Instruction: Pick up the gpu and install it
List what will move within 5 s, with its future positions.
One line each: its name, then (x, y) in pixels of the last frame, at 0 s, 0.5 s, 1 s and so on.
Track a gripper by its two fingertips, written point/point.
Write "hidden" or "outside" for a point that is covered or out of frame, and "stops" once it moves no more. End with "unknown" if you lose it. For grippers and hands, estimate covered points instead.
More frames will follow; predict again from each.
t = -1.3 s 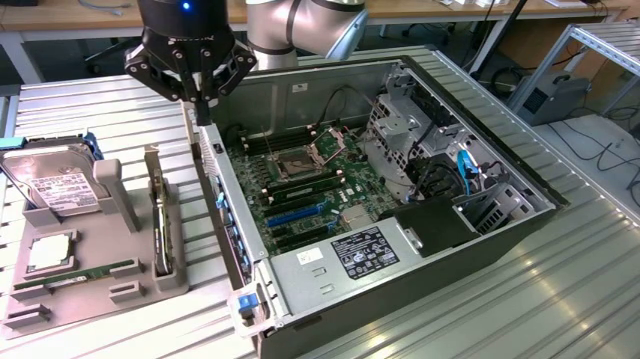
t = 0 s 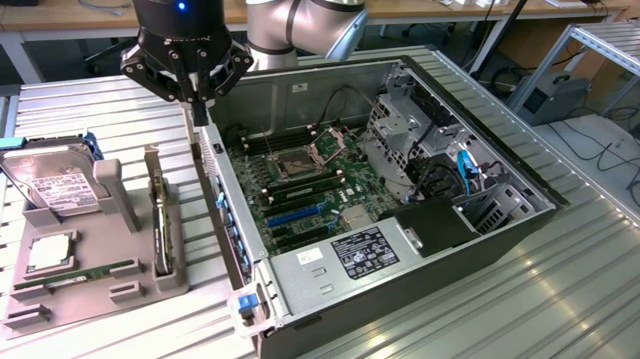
gripper: (202, 121)/(201, 121) (201, 121)/(200, 121) (200, 121)/(199, 122) (199, 122)/(199, 122) (198, 122)/(198, 122) (197, 122)/(196, 122) (195, 122)/(195, 122) (193, 123)/(193, 123) stops

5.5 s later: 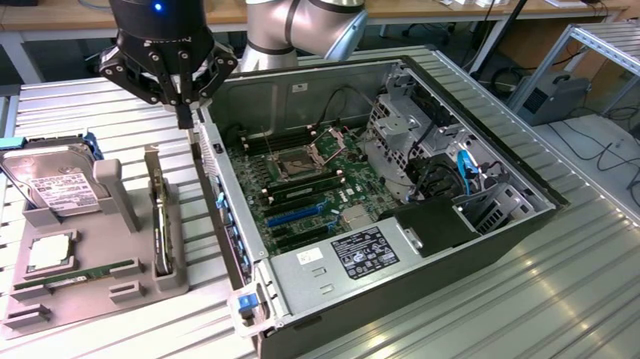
gripper: (187, 124)/(187, 124) (186, 124)/(185, 124) (184, 124)/(183, 124) (182, 125)/(181, 125) (181, 125)/(180, 125) (178, 125)/(178, 125) (176, 126)/(176, 126) (174, 126)/(173, 126) stops

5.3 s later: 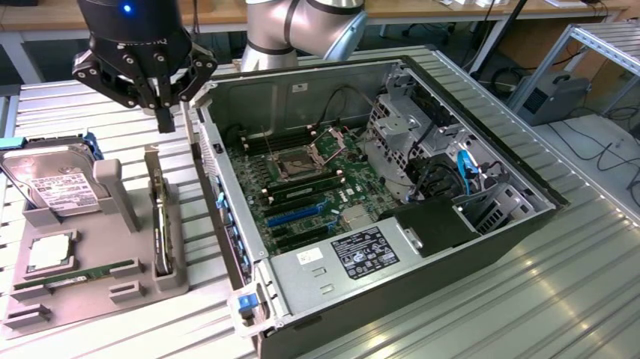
gripper: (168, 127)/(167, 127) (158, 132)/(157, 132) (160, 146)/(159, 146) (160, 151)/(160, 151) (160, 156)/(160, 156) (160, 158)/(160, 158) stops

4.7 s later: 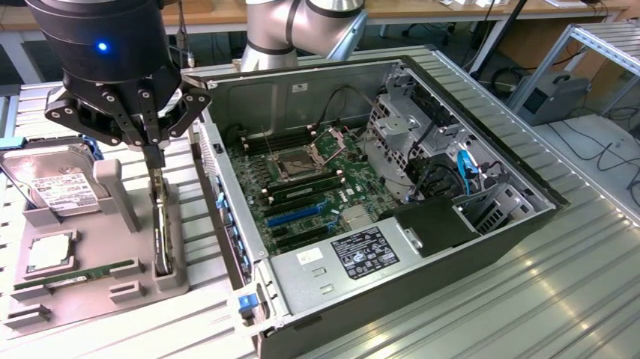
gripper: (158, 162)/(157, 162) (158, 162)/(157, 162) (158, 162)/(157, 162) (168, 160)/(146, 164) (174, 159)/(140, 164) stops

